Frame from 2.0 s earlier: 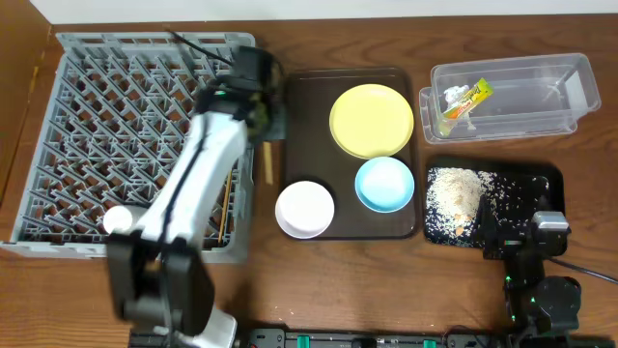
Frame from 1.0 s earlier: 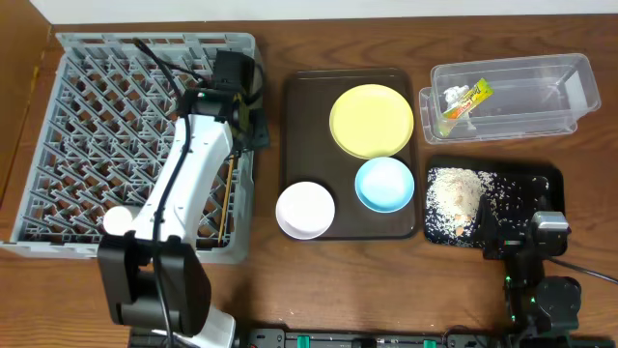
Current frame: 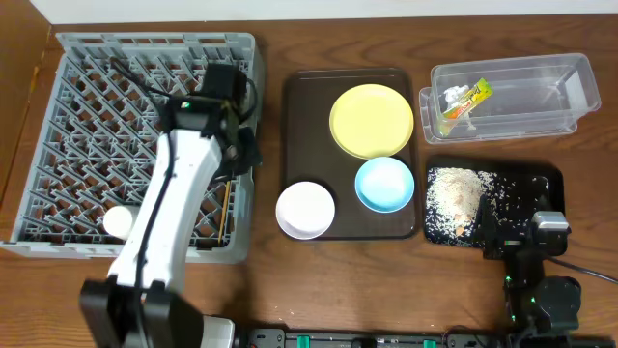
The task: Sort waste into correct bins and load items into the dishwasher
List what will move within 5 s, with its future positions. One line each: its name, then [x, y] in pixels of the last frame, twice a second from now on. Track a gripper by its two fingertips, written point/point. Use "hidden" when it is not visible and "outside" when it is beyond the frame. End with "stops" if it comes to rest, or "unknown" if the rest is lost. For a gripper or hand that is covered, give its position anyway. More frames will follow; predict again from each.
light blue bowl: [384, 185] [384, 185] [384, 185] [384, 185] [391, 186] [337, 142] hidden [165, 88] [170, 90] [182, 91] [184, 91]
left gripper: [228, 158]/[235, 158] [224, 161]/[237, 161] [277, 138]/[294, 139] [353, 168]/[345, 172] [372, 178]/[362, 182] [319, 137]/[309, 141] [180, 89]/[174, 95] [152, 84]/[150, 92] [153, 81]/[150, 89] [179, 96]/[180, 108] [234, 140]/[245, 145]

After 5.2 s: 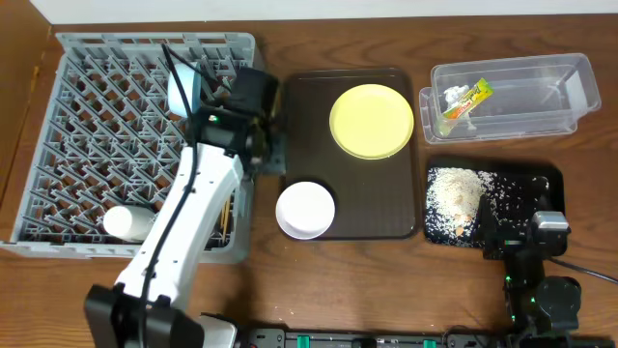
pale pink bowl: [305, 210] [316, 207] [333, 204] [288, 182] [172, 130] [157, 155] [149, 158] [155, 158] [172, 166] [190, 175] [193, 177]
left gripper: [259, 159]/[274, 161] [299, 200]/[285, 205] [312, 198]/[303, 203] [268, 183]/[260, 189] [153, 147]/[147, 155] [139, 155]/[136, 164] [130, 154]/[128, 162] [136, 154]/[134, 163] [186, 160]/[192, 168] [247, 167]/[261, 173] [285, 161]/[295, 167]

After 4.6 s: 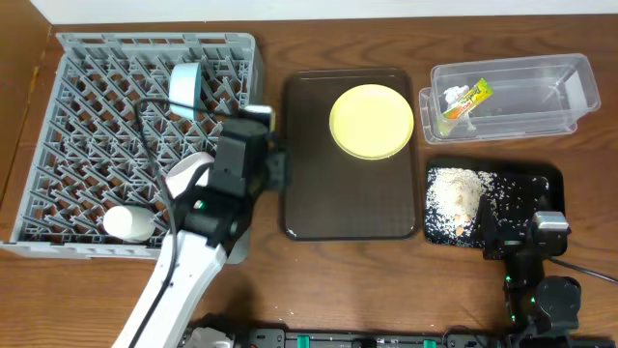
yellow plate: [372, 121] [375, 126] [378, 132] [364, 135] [281, 117] [212, 117] [190, 123] [203, 125] [213, 123] [221, 122] [221, 122]
left gripper: [259, 168]/[275, 174] [292, 159]/[300, 165] [325, 150]/[326, 157] [328, 142]/[324, 150] [260, 140]/[256, 147] [197, 141]/[191, 148] [176, 143]/[169, 148] [186, 149]/[191, 154] [193, 163]/[225, 166] [201, 172]/[258, 174] [208, 147]/[267, 149]

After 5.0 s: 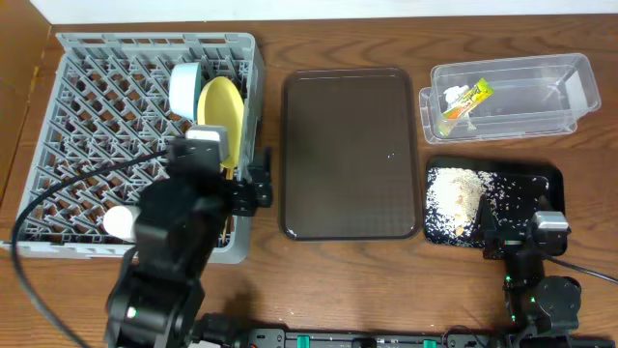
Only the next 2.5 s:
left gripper: [208, 147]/[267, 149] [208, 163]/[265, 165] [208, 178]/[262, 181] [209, 194]/[259, 197] stops

